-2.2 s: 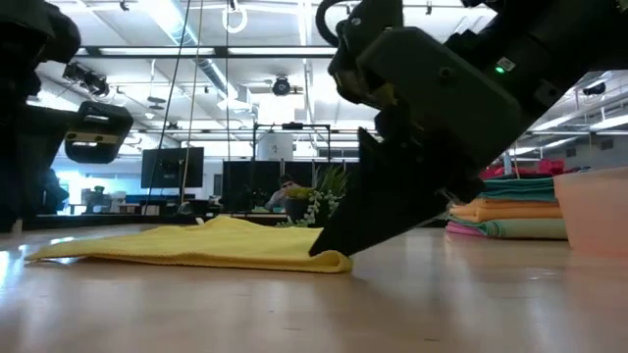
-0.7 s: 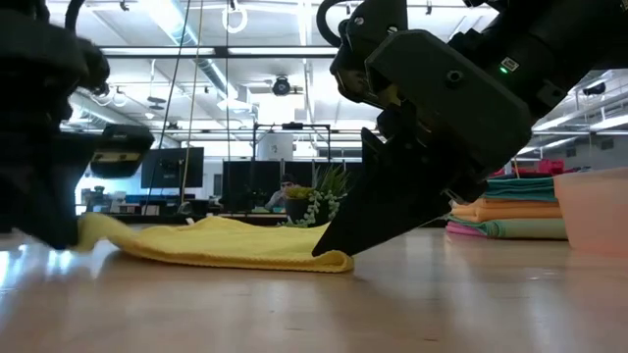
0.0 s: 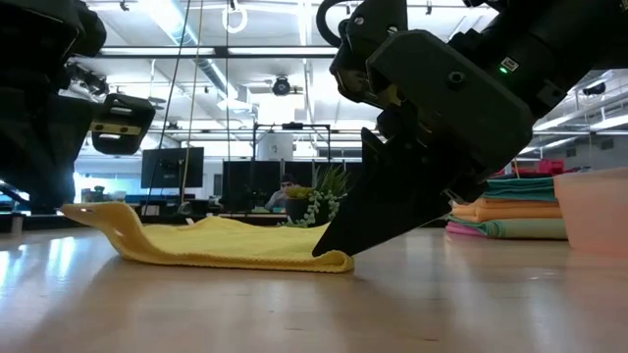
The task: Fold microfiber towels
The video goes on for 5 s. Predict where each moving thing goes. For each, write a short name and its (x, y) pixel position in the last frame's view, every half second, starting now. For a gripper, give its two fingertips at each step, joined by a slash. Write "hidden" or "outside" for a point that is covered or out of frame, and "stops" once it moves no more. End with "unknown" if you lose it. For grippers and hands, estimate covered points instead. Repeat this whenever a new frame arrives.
yellow microfiber towel: (211, 242) (214, 242) (204, 246) (204, 246) (199, 248) (187, 253) stops
robot's left gripper: (67, 202)/(66, 202) (86, 215)/(85, 215) (59, 240)/(57, 240) (62, 256)/(52, 258) (76, 259)/(27, 264) outside outside outside outside (6, 251)/outside (14, 290)/outside
robot's right gripper: (332, 272)/(332, 272) (332, 272)/(332, 272) (327, 270)/(328, 270) (327, 270)/(327, 270) (327, 270)/(327, 270) (292, 225)/(294, 224) (288, 217)/(295, 216) (301, 321)/(309, 300) stops

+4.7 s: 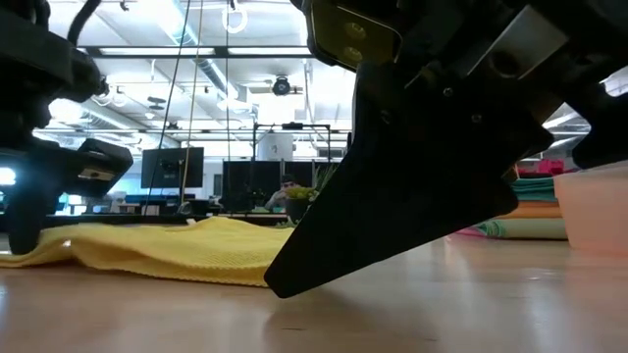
yellow microfiber towel: (185, 253) (185, 252) (167, 257) (162, 193) (171, 170) (179, 208) (185, 239) (185, 243) (190, 240) (210, 237) (210, 238)
robot's left gripper: (15, 271)/outside (7, 294)/outside outside outside outside (122, 181)/(122, 180) (146, 195)/(142, 193) (144, 174)/(139, 170) (135, 245)/(135, 245) (170, 171)/(169, 171) (158, 191)/(157, 190)
robot's right gripper: (305, 322)/(312, 302) (305, 321)/(312, 303) (308, 321)/(314, 305) (307, 166)/(307, 167) outside (341, 177)/(341, 177) (340, 200)/(345, 202) (344, 168)/(350, 170) (331, 244)/(331, 244) (325, 170)/(325, 170) (299, 185)/(299, 185)

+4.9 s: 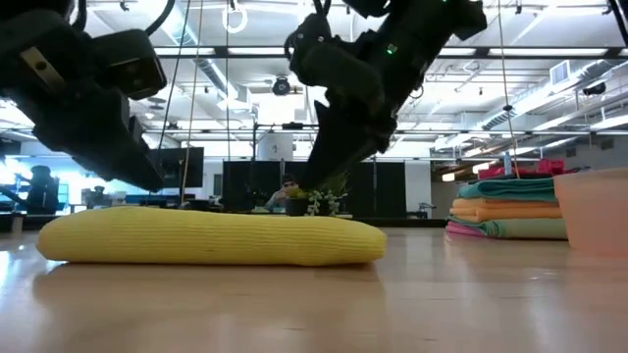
yellow microfiber towel: (210, 237) (209, 239) (250, 244) (266, 241) (251, 242) (232, 244) (232, 244) (227, 245) (218, 247) (219, 247) (223, 244)
robot's left gripper: (156, 189)/(156, 188) (157, 235)/(156, 235) (183, 254)/(183, 254) (228, 163)/(227, 161) (176, 245)/(176, 245) (213, 173)/(213, 172) (164, 214)/(162, 212) (157, 215)/(157, 215) (61, 80)/(49, 73) (80, 165)/outside (102, 260)/outside
robot's right gripper: (307, 188)/(307, 188) (296, 206)/(296, 206) (350, 258)/(350, 258) (295, 159)/(295, 159) (346, 246)/(346, 246) (310, 157)/(310, 157) (308, 220)/(308, 220) (326, 221)/(326, 221) (322, 180)/(317, 180) (359, 206)/(336, 194) (386, 237)/(354, 222)

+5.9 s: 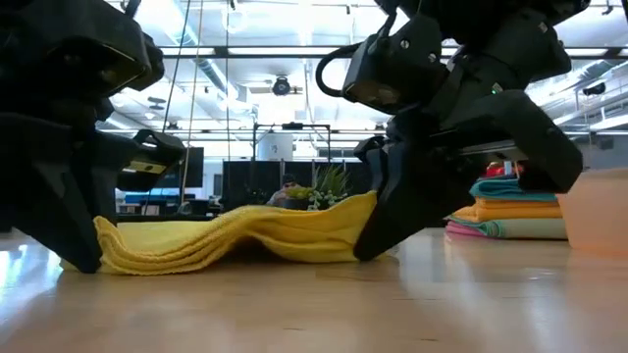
yellow microfiber towel: (231, 238) (327, 204) (423, 170) (504, 148) (516, 162) (520, 172) (520, 177) (524, 178) (501, 178) (433, 171) (355, 163)
teal folded towel: (516, 190) (516, 190) (516, 190) (516, 190) (516, 190) (516, 191) (516, 192) (519, 194) (498, 197) (425, 193) (339, 186)
orange folded towel: (516, 211) (516, 211) (516, 211) (516, 211) (516, 211) (516, 211) (516, 211) (518, 212) (500, 212) (436, 209) (361, 206)
light green folded towel: (524, 227) (524, 227) (524, 227) (524, 227) (524, 227) (524, 227) (524, 227) (524, 227) (507, 230) (442, 233) (367, 237)
pink folded towel: (486, 230) (486, 230) (486, 230) (486, 230) (486, 230) (486, 230) (486, 230) (486, 230) (464, 231) (401, 234) (329, 236)
robot's left gripper: (89, 294)/(84, 295) (338, 118)/(338, 118) (423, 101)/(423, 101) (461, 137)/(462, 137) (465, 164)/(465, 164) (474, 174)/(474, 174) (461, 138)/(470, 137) (349, 104)/(351, 97) (268, 63)/(268, 61) (247, 36)/(246, 34) (236, 42)/(236, 41)
robot's right gripper: (372, 279)/(371, 278) (445, 113)/(445, 113) (504, 89)/(504, 89) (547, 122)/(546, 122) (570, 146)/(564, 145) (560, 106)/(556, 107) (529, 146)/(545, 148) (538, 194)/(538, 194) (529, 228)/(529, 228) (454, 236)/(454, 236) (358, 215)/(358, 215)

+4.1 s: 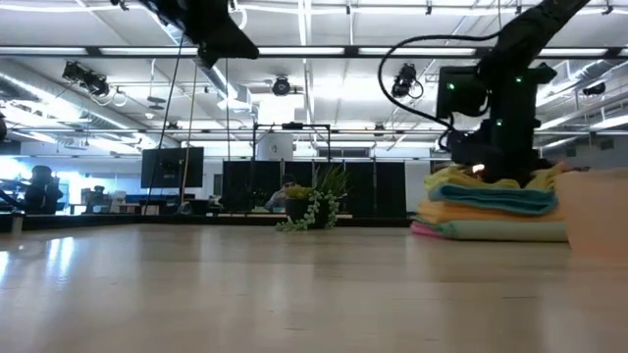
yellow microfiber towel: (496, 178) (418, 170) (355, 163) (355, 162) (355, 162) (355, 162) (355, 162) (365, 169) (348, 167) (332, 166) (350, 116)
teal folded towel: (493, 198) (408, 192) (339, 186) (339, 184) (339, 183) (339, 183) (339, 184) (353, 195) (337, 195) (320, 194) (341, 137)
orange folded towel: (496, 212) (421, 209) (361, 206) (361, 206) (361, 206) (361, 206) (361, 206) (367, 210) (350, 210) (334, 211) (365, 166)
light green folded towel: (502, 230) (427, 234) (367, 237) (367, 237) (367, 237) (367, 237) (367, 237) (373, 238) (355, 239) (338, 240) (372, 205)
pink folded towel: (459, 231) (387, 234) (329, 236) (329, 236) (329, 236) (329, 236) (329, 236) (334, 235) (324, 236) (314, 236) (347, 224)
robot's left gripper: (258, 58)/(258, 56) (246, 35)/(245, 31) (231, 49)/(231, 46) (205, 74)/(217, 38) (231, 108)/(270, 61) (214, 193)/(263, 149) (229, 226)/(276, 174) (242, 263)/(293, 211) (240, 270)/(292, 220) (247, 265)/(282, 233) (300, 211)/(309, 199)
robot's right gripper: (505, 223)/(505, 223) (430, 231)/(430, 231) (355, 198)/(357, 199) (386, 82)/(393, 92) (414, 86)/(446, 129) (413, 134)/(450, 166) (398, 145)/(435, 176) (395, 203)/(434, 226) (407, 205)/(442, 222) (362, 222)/(398, 246) (375, 188)/(380, 193)

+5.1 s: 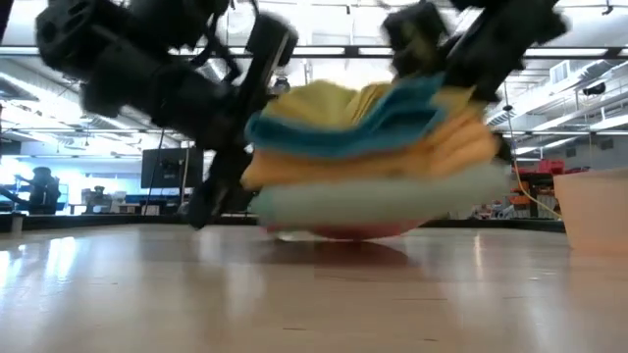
yellow microfiber towel: (353, 106) hidden hidden hidden hidden hidden (613, 77) (619, 76) hidden hidden hidden
teal folded towel: (345, 126) hidden hidden hidden hidden hidden (616, 107) (621, 110) hidden hidden hidden
orange folded towel: (371, 157) hidden hidden hidden hidden hidden (610, 132) (612, 134) hidden hidden hidden
light green folded towel: (379, 198) (451, 178) (524, 159) (597, 139) (597, 146) (597, 153) (597, 158) (597, 159) hidden hidden hidden
pink folded towel: (353, 222) (438, 201) (523, 180) (608, 159) (609, 162) (610, 166) (611, 168) (613, 166) (608, 183) (601, 201) (601, 202)
translucent peach plastic bin: (596, 211) (596, 211) (596, 211) (596, 211) (592, 211) (589, 212) (587, 212) (586, 212) (584, 212) stops
robot's left gripper: (321, 186)/(328, 171) (504, 24)/(514, 0) outside outside outside (518, 18)/outside outside outside outside outside (595, 103)/(597, 102)
robot's right gripper: (393, 163)/(399, 169) (602, 59)/(609, 67) outside outside outside outside outside outside outside outside outside

